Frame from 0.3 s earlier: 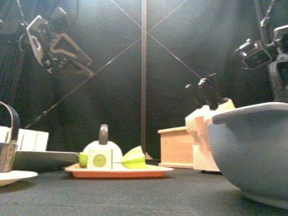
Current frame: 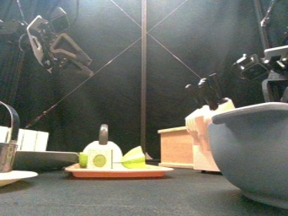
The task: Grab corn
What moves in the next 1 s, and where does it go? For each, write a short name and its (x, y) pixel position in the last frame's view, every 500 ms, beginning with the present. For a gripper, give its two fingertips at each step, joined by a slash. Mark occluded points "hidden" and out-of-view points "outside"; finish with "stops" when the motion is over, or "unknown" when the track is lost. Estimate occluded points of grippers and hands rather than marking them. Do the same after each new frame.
right gripper: (278, 132)/(267, 132) (271, 142)/(255, 142) (268, 149)/(249, 149)

